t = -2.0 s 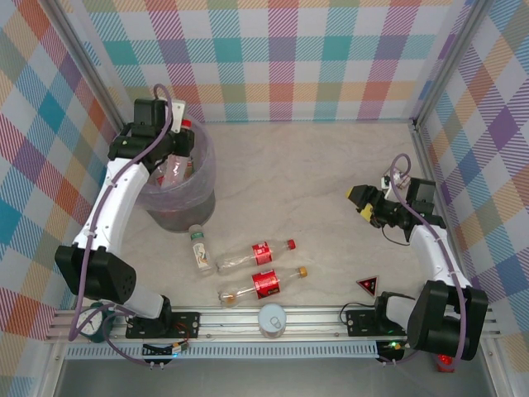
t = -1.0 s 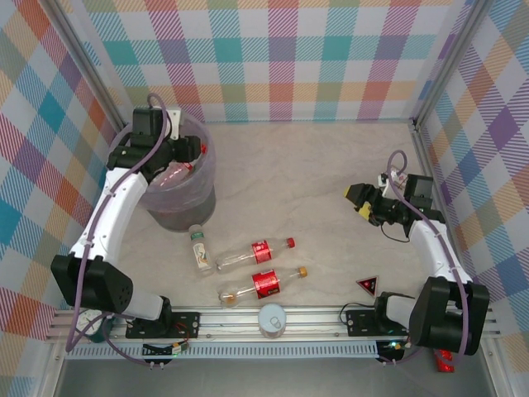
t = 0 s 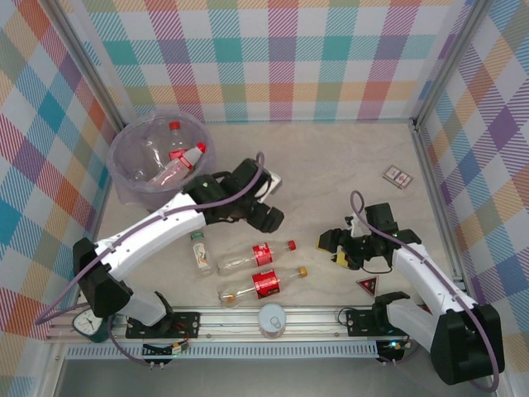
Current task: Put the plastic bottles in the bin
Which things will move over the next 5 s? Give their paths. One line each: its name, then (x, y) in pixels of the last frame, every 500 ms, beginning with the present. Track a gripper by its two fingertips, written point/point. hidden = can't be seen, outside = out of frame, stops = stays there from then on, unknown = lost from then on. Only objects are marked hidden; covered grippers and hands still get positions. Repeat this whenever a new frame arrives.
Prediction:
clear cola bottle with red cap: (255, 256) (255, 255) (256, 258) (258, 251) (273, 224) (250, 136) (168, 112) (176, 134) (176, 139) (176, 145) (167, 142)
robot's left gripper: (254, 202)/(278, 213) (259, 230)/(283, 244) (259, 239)/(281, 256) (272, 238)/(285, 249) (286, 207)/(300, 217) (254, 112)/(271, 113) (160, 81)/(180, 76) (171, 110)/(191, 110) (173, 120)/(192, 122) (177, 131)/(195, 136) (157, 103)/(177, 105)
robot's right gripper: (319, 245)/(334, 256) (330, 234)/(345, 245) (329, 234)/(344, 245) (330, 233)/(345, 244) (327, 239)/(341, 250) (324, 223)/(337, 234) (324, 211)/(337, 221) stops

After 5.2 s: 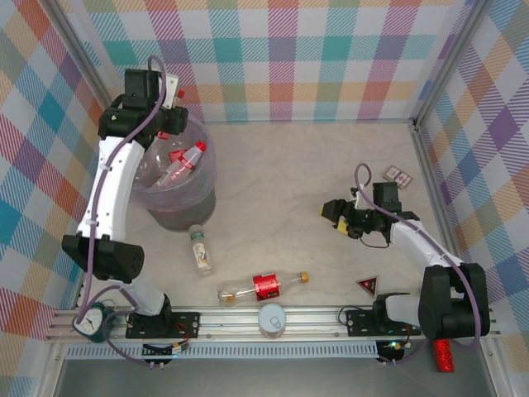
bin with purple liner: (165, 171) (164, 174) (161, 176) (167, 170) (186, 161) stops
clear cola bottle with red cap: (161, 139) (157, 143) (164, 146) (172, 141) (196, 137) stops
whitish bottle with red cap: (180, 167) (179, 173) (179, 172) (189, 169) (211, 156) (210, 159) (209, 157) (211, 152) stops
second clear bottle with red cap: (177, 157) (175, 160) (177, 161) (185, 152) (192, 153) (191, 152) (189, 149) stops
robot's left gripper: (157, 109)/(177, 110) (155, 122)/(173, 121) (160, 125)/(177, 122) (168, 121)/(182, 116) (196, 117)/(209, 113) (189, 124)/(213, 119) (175, 107)/(206, 103) (210, 133)/(239, 141) (239, 193)/(263, 201) (250, 220)/(271, 229) (251, 219)/(272, 226)
robot's right gripper: (322, 212)/(336, 222) (321, 213)/(335, 223) (319, 211)/(333, 220) (319, 208)/(333, 218) (318, 208)/(333, 217) (317, 207)/(331, 215) (316, 206)/(330, 214) (316, 224)/(332, 233) (304, 263)/(319, 274) (299, 264)/(311, 276) (296, 270)/(307, 280)

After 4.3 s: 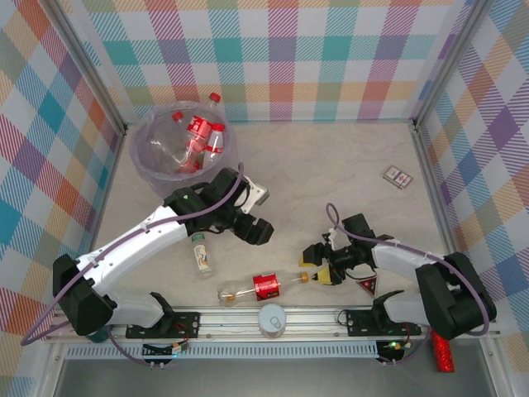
red-label bottle with yellow cap: (262, 288) (262, 288) (262, 288) (262, 286) (259, 279) (257, 272) (257, 271) (256, 271) (256, 272) (259, 266) (277, 235)
robot's left gripper: (248, 217)/(270, 226) (251, 219)/(272, 227) (251, 219)/(272, 227) (250, 218)/(272, 226) (250, 218)/(272, 226) (250, 218)/(271, 226) (253, 223)/(274, 231) (253, 225)/(274, 232) (254, 226)/(275, 233) (257, 221)/(278, 229) (268, 211)/(293, 223)
robot's right gripper: (300, 264)/(314, 276) (296, 267)/(308, 278) (296, 274)/(306, 284) (297, 276)/(306, 284) (297, 273)/(304, 278) (296, 267)/(303, 272) (295, 257)/(304, 263) (293, 258)/(301, 264) (290, 256)/(297, 262) (290, 252)/(295, 255) (317, 216)/(321, 219)

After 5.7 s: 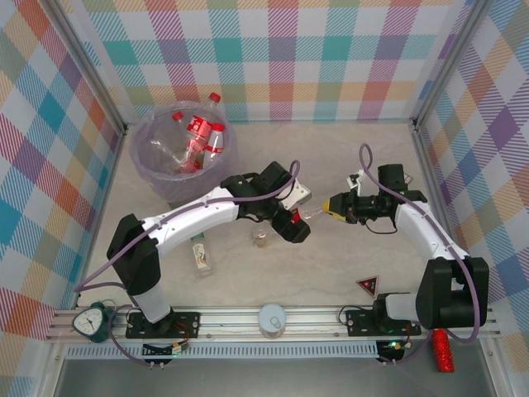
red-label bottle with yellow cap: (287, 222) (283, 221) (279, 212) (274, 184) (230, 113) (179, 107) (173, 125) (174, 133) (175, 137) stops
robot's left gripper: (286, 213)/(308, 229) (293, 207)/(313, 225) (297, 203)/(308, 213) (282, 161)/(297, 166) (216, 77)/(231, 71) (149, 79)/(165, 70) (161, 110)/(177, 104) (166, 120)/(194, 112) (153, 111)/(182, 105) (163, 131)/(183, 126) (140, 110)/(178, 103)
robot's right gripper: (325, 208)/(329, 211) (322, 206)/(325, 209) (321, 193)/(326, 199) (343, 149)/(357, 155) (343, 154)/(357, 162) (336, 152)/(350, 159) (337, 151)/(351, 158) (334, 152)/(349, 159) (329, 153)/(343, 160) (328, 153)/(342, 159) (323, 150)/(338, 155)

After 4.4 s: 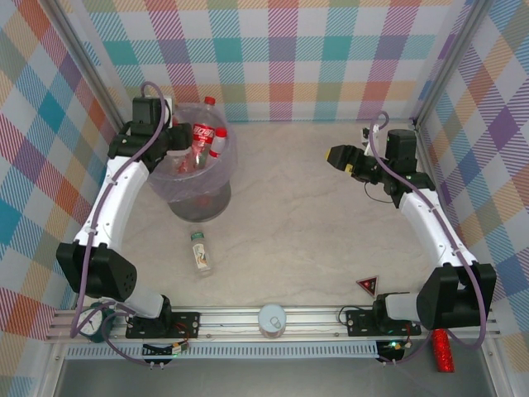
small bottle with green neck band: (201, 251) (201, 251) (201, 251) hidden hidden hidden (138, 217) (155, 185) (187, 124) (200, 132) (202, 141)
robot's left gripper: (163, 132)/(183, 127) (145, 113)/(180, 105) (136, 197)/(174, 186) (169, 245)/(199, 230) (190, 254)/(215, 241) (195, 255)/(212, 246) (159, 237)/(175, 225) (118, 180)/(142, 170) (178, 126)/(197, 126) (183, 134)/(200, 136) (176, 126)/(209, 129)
robot's right gripper: (329, 153)/(343, 160) (323, 150)/(338, 156) (326, 146)/(342, 152) (332, 142)/(348, 148) (332, 142)/(348, 149) (332, 142)/(348, 148) (331, 143)/(348, 149) (331, 143)/(348, 150) (332, 146)/(349, 152) stops

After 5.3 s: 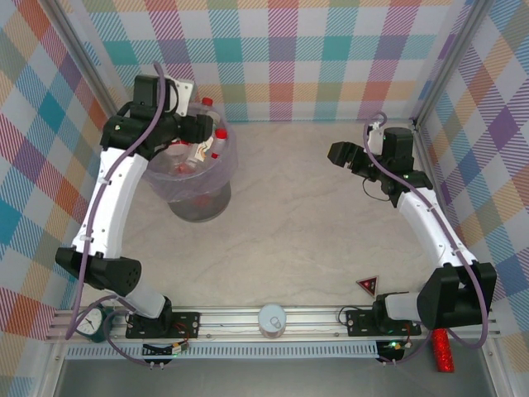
bin with purple liner: (187, 162) (186, 162) (188, 160) (187, 162) (187, 162) (188, 162) (190, 161) (226, 163) (251, 161) stops
clear cola bottle with red cap: (201, 139) (196, 140) (197, 140) (197, 140) (196, 141) (197, 140) (199, 140) (237, 144) (263, 144) stops
red-label bottle with yellow cap: (175, 139) (174, 138) (174, 137) (174, 137) (174, 137) (175, 137) (177, 136) (216, 138) (243, 136) (247, 136) (247, 136)
small bottle with green neck band: (203, 142) (203, 142) (209, 139) (211, 142) (212, 143) (213, 143) (215, 142) (250, 151) (275, 152) stops
second clear bottle with red cap: (186, 154) (184, 155) (186, 154) (185, 155) (185, 155) (186, 154) (188, 154) (222, 158) (246, 158) stops
robot's left gripper: (179, 117)/(204, 118) (188, 138)/(203, 138) (198, 138)/(210, 138) (190, 135)/(213, 134) (128, 127)/(156, 111) (127, 148)/(141, 125) (143, 150)/(156, 131) (187, 142)/(202, 128) (214, 134)/(234, 119) (135, 126)/(163, 109) (141, 212)/(165, 195)
robot's right gripper: (333, 148)/(350, 155) (331, 150)/(348, 156) (331, 149)/(348, 156) (331, 149)/(348, 155) (330, 149)/(347, 155) (330, 149)/(347, 155) (330, 148)/(347, 155) (330, 148)/(347, 155) (331, 150)/(348, 156) (344, 149)/(369, 157) (360, 188)/(386, 196)

